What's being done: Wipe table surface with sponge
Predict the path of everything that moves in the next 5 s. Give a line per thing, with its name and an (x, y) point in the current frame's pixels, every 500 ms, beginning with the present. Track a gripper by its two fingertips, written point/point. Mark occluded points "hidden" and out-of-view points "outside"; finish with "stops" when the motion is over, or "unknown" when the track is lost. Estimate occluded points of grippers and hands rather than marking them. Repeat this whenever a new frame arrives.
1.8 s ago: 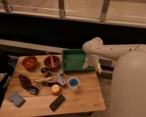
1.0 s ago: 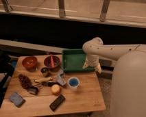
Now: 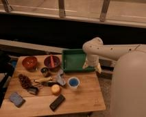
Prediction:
robot's right gripper: (86, 68)/(101, 72) (81, 65)/(95, 67) (66, 60)/(81, 60) (56, 60)/(71, 57) (54, 64)/(69, 59) (37, 72)/(52, 64) (26, 83)/(39, 72) (24, 85)/(37, 74) (14, 93)/(26, 80) (6, 99)/(19, 85) (6, 100)/(18, 85)

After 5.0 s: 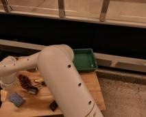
blue-gray sponge: (17, 99) (17, 99) (17, 99) (17, 101) (16, 103) (19, 104) (20, 97) (17, 98) (16, 104) (20, 101) (18, 96)
robot's right gripper: (6, 100)/(18, 85) (4, 103)/(16, 88) (6, 103)/(19, 89) (12, 100)/(20, 91) (15, 96)/(16, 95) (18, 96)/(19, 96) (22, 91)/(23, 91) (16, 89)/(17, 88) (13, 99)/(14, 98) (21, 95)/(22, 94) (17, 90)/(18, 89)

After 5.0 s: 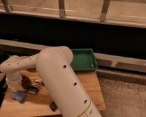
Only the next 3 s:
blue-gray sponge: (18, 96) (12, 104) (22, 106) (22, 101) (22, 103) (21, 104) (21, 105)
robot's right gripper: (17, 90)/(18, 89) (11, 97)/(12, 96) (21, 99)/(22, 98) (21, 95)/(22, 94) (12, 93)/(13, 92) (15, 97)/(16, 96) (23, 96)/(24, 95)

